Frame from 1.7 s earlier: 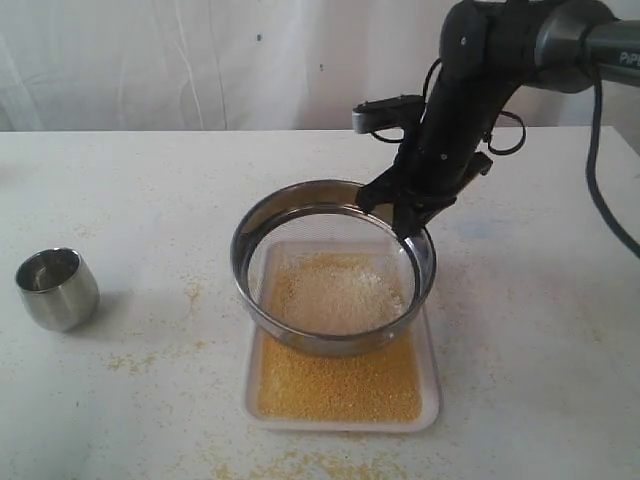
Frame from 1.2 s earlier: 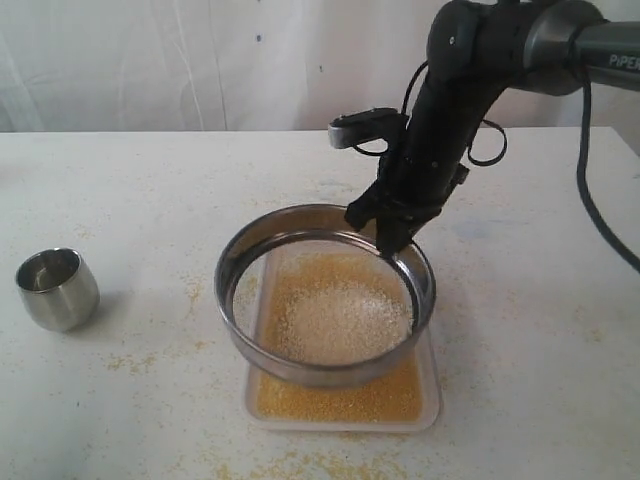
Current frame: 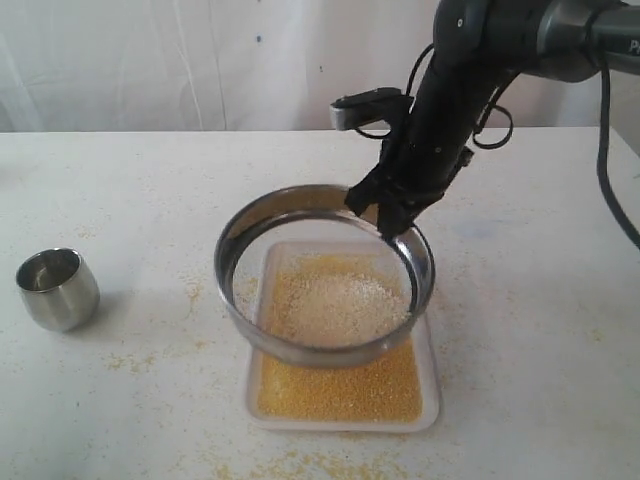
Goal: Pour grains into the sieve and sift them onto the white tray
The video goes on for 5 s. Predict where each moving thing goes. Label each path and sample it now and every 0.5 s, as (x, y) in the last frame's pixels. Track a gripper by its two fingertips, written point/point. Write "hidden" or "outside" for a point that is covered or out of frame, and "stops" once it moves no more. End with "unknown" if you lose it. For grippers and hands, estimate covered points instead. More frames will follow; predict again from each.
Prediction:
round metal sieve: (325, 275) (345, 284) (356, 282) (336, 263) (333, 291) (328, 311) (326, 302) (350, 315) (367, 303) (348, 292) (340, 300)
robot's right gripper: (389, 233)/(392, 231) (409, 230)/(411, 229) (434, 232)/(438, 231) (390, 249)/(392, 248) (440, 255)/(442, 254) (373, 276)/(375, 275) (407, 278)/(410, 278) (410, 312)/(413, 311) (439, 257)/(442, 256) (429, 256)/(432, 255) (426, 262)/(429, 261)

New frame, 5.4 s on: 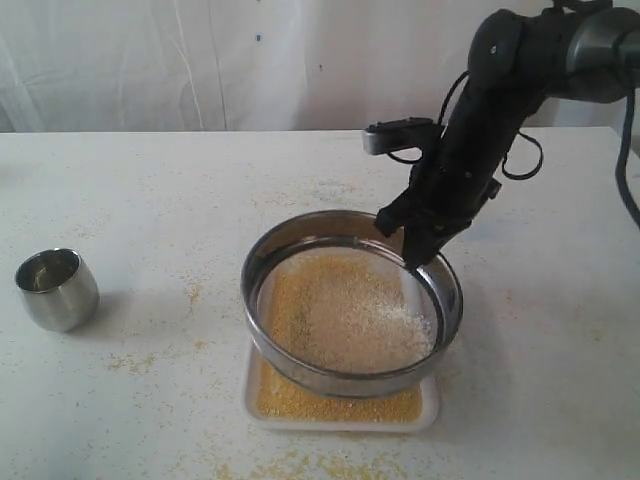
round metal sieve: (351, 303) (344, 304) (331, 315) (322, 314) (324, 283) (320, 308) (320, 329) (319, 304) (310, 331) (313, 333) (302, 322)
robot's right gripper: (410, 264)/(413, 263) (413, 266)/(416, 265) (387, 266)/(390, 265) (384, 258)/(387, 257) (380, 267)/(383, 266) (359, 277)/(362, 276) (388, 278)/(390, 277) (378, 276)/(381, 274) (379, 275)/(381, 273) (381, 257)/(384, 256) (361, 286)/(364, 284)

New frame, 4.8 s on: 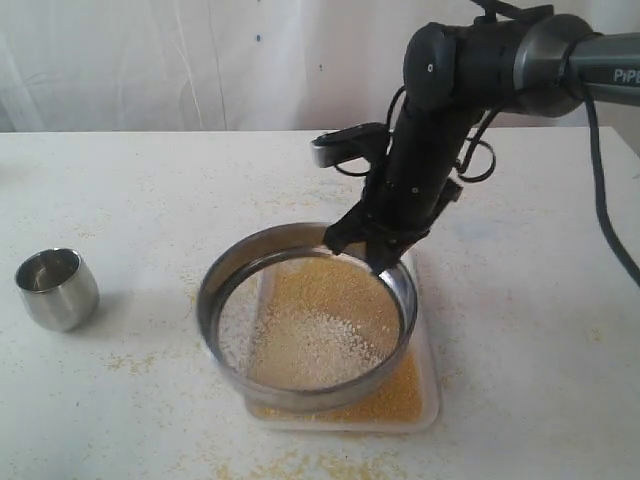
round metal sieve: (307, 316) (294, 331) (325, 308) (299, 336) (304, 306) (313, 308) (319, 322) (329, 328) (342, 321) stops
robot's right gripper: (372, 270)/(375, 269) (370, 286)/(372, 284) (377, 265)/(381, 263) (393, 270)/(396, 268) (345, 268)/(348, 267) (375, 262)/(378, 260) (401, 276)/(404, 275) (403, 281)/(406, 280) (400, 289)/(424, 281) (403, 232)/(438, 221) (497, 268)/(497, 268)

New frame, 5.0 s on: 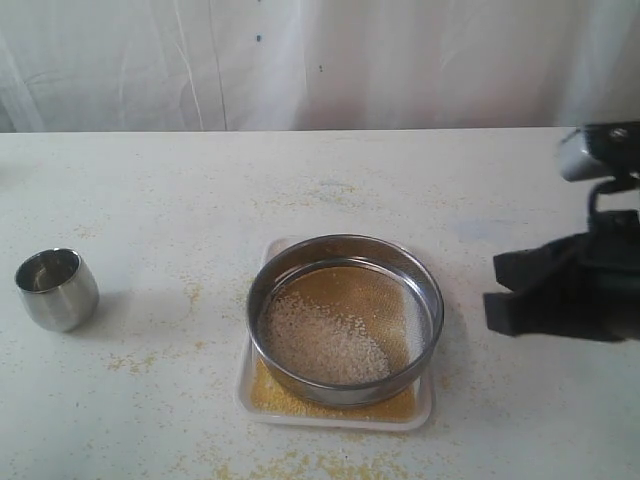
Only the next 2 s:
robot's right gripper: (505, 273)/(505, 273) (583, 265)/(583, 265) outside outside outside

